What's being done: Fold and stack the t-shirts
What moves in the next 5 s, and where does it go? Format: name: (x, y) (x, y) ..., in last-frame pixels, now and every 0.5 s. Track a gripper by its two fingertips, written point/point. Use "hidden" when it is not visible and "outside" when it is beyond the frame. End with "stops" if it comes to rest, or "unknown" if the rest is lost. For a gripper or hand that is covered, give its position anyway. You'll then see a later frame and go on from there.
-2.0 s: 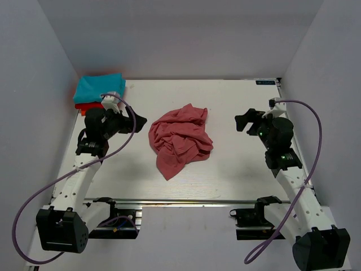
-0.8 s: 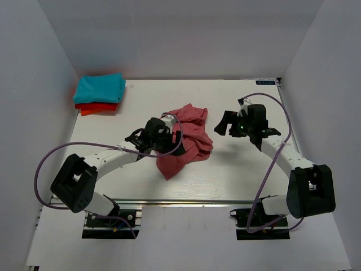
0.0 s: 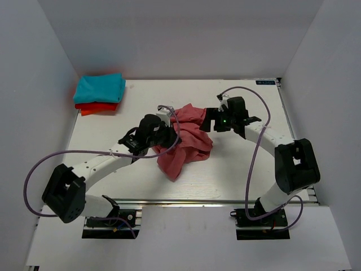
dusty red t-shirt: (183, 139) (183, 138) (186, 126) (200, 87) (200, 97) (207, 104) (206, 121) (202, 126) stops
robot's left gripper: (182, 140)/(182, 140) (175, 140)/(175, 140) (161, 113)/(161, 113) (137, 64)/(137, 64) (124, 48)/(124, 48) (136, 53)/(136, 53) (154, 96)/(154, 96) (142, 99)/(158, 98) (148, 125)/(164, 127) (153, 129)/(162, 130) (159, 126)/(159, 126)
robot's right gripper: (200, 128)/(213, 127) (196, 133)/(196, 133) (214, 84)/(214, 84) (251, 34)/(251, 34) (281, 30)/(281, 30) (275, 30)/(275, 30) (208, 67)/(208, 67) (200, 80)/(216, 77) (204, 135)/(219, 133) (195, 166)/(208, 160) (190, 183)/(202, 176)

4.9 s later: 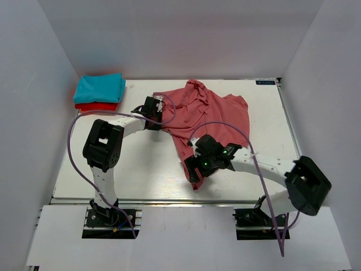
dusty red t-shirt: (203, 125) (203, 123) (197, 119) (205, 106) (205, 100) (199, 110) (196, 125) (185, 129) stops
robot's left gripper: (159, 128)/(159, 128) (161, 118)/(161, 118) (155, 104)/(155, 104) (144, 72)/(144, 72) (112, 53)/(112, 53) (79, 56)/(79, 56) (87, 57)/(87, 57) (138, 73)/(138, 73) (152, 81)/(152, 81) (153, 81)/(155, 81) (134, 71)/(151, 69)
robot's right gripper: (190, 181)/(202, 173) (195, 179)/(195, 179) (221, 133)/(221, 133) (279, 80)/(279, 80) (315, 41)/(315, 41) (358, 49)/(358, 49) (347, 32)/(347, 32) (244, 52)/(244, 52) (229, 68)/(229, 68) (232, 69)/(235, 68) (222, 76)/(240, 74)

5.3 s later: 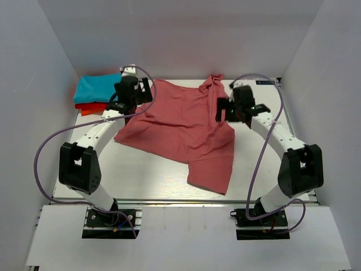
dusty red t-shirt: (184, 129) (184, 129) (190, 126) (198, 126) (206, 128) (206, 128) (206, 128) (206, 128) (206, 127) (211, 117) (217, 103)
robot's left gripper: (130, 96)/(148, 93) (140, 124)/(156, 122) (139, 122)/(154, 119) (139, 133)/(155, 130) (135, 130)/(151, 127) (136, 162)/(148, 159) (143, 158)/(149, 157) (149, 157)/(149, 157) (149, 151)/(149, 151) (148, 128)/(148, 128) (104, 65)/(104, 65)
robot's right gripper: (216, 118)/(232, 118) (209, 147)/(225, 148) (219, 139)/(233, 145) (244, 132)/(258, 140) (251, 132)/(267, 140) (250, 153)/(265, 164) (251, 163)/(266, 174) (245, 177)/(259, 190) (251, 173)/(251, 173) (263, 125)/(263, 125) (330, 55)/(330, 55)

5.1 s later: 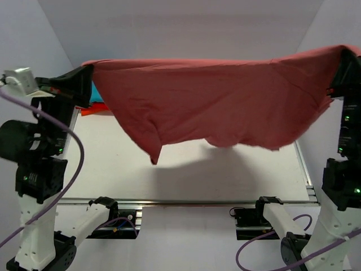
dusty red t-shirt: (219, 99) (214, 109) (209, 101) (208, 123) (204, 146) (197, 156) (195, 157) (192, 156) (192, 149) (192, 145) (192, 145)
robot's left gripper: (90, 61)/(90, 61) (81, 67)/(81, 67) (62, 68)/(62, 68) (50, 80)/(50, 80) (68, 88)/(68, 88) (112, 102)/(112, 102) (122, 110)/(122, 110) (132, 101)/(132, 101) (139, 92)/(139, 92) (133, 88)/(147, 83) (125, 124)/(142, 118)
robot's right gripper: (350, 46)/(350, 46) outside outside outside outside (284, 88)/(284, 88) (257, 101)/(257, 101) (249, 98)/(249, 98) (243, 87)/(243, 87) (233, 80)/(246, 83) (225, 117)/(241, 121)

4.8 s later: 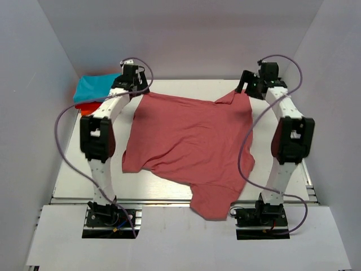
dusty red t-shirt: (192, 145) (192, 145) (192, 145) (193, 144) (194, 144) (196, 142) (196, 142) (204, 141) (214, 136) stops
robot's left gripper: (129, 95)/(145, 91) (124, 158)/(140, 152) (122, 166)/(136, 159) (129, 168)/(129, 168) (127, 146)/(127, 146) (128, 134)/(128, 134) (124, 134)/(140, 128) (124, 147)/(140, 141) (136, 144)/(149, 139) (143, 147)/(154, 145) (146, 150)/(153, 148)
robot's right gripper: (235, 91)/(250, 95) (220, 148)/(235, 152) (221, 155)/(237, 160) (224, 153)/(240, 158) (226, 152)/(242, 157) (227, 152)/(243, 157) (227, 152)/(243, 157) (235, 149)/(251, 155) (241, 128)/(257, 133) (239, 134)/(256, 138) (240, 138)/(257, 142)

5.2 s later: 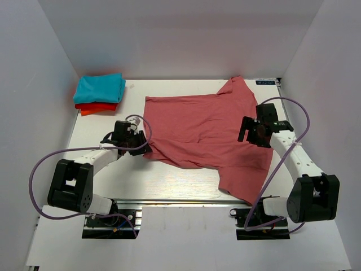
dusty red t-shirt: (215, 135) (214, 137) (211, 141) stops
robot's left gripper: (148, 151)/(152, 150) (148, 154)/(148, 154) (152, 170)/(152, 170) (142, 169)/(157, 167) (143, 134)/(158, 130) (141, 127)/(157, 124) (142, 128)/(157, 124) (142, 128)/(157, 125) (142, 125)/(157, 122) (142, 121)/(157, 119) (143, 121)/(158, 118)
robot's right gripper: (240, 140)/(258, 145) (238, 155)/(253, 160) (240, 163)/(254, 169) (239, 159)/(255, 166) (239, 143)/(256, 148) (189, 141)/(202, 134) (157, 168)/(162, 156) (157, 170)/(159, 164) (158, 177)/(158, 177) (157, 176)/(157, 176) (151, 168)/(157, 159)

